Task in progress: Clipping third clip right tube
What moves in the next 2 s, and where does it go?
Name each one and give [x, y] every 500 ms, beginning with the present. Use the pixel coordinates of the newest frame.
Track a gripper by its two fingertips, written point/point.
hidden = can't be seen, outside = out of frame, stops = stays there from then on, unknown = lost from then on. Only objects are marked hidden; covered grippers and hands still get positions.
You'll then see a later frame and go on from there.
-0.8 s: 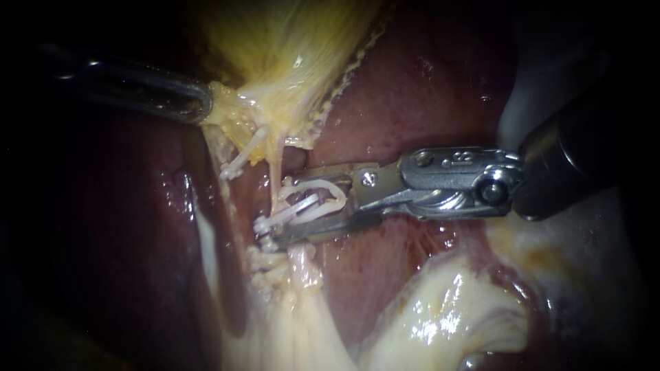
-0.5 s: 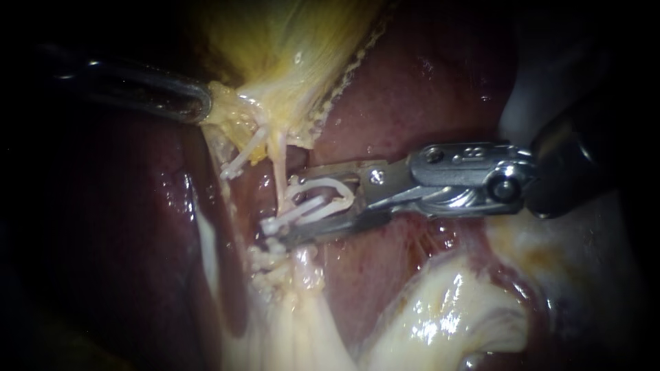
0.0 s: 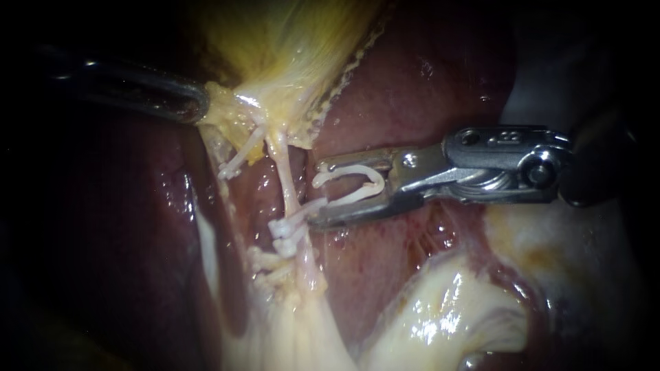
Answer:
white surgical clip: [350, 185] [315, 179] [287, 174] [283, 177] [278, 177]
right gripper: [316, 169]/[309, 224] [281, 162]/[273, 208] [249, 159]/[244, 198] [235, 170]/[240, 200] [232, 177]/[234, 193]

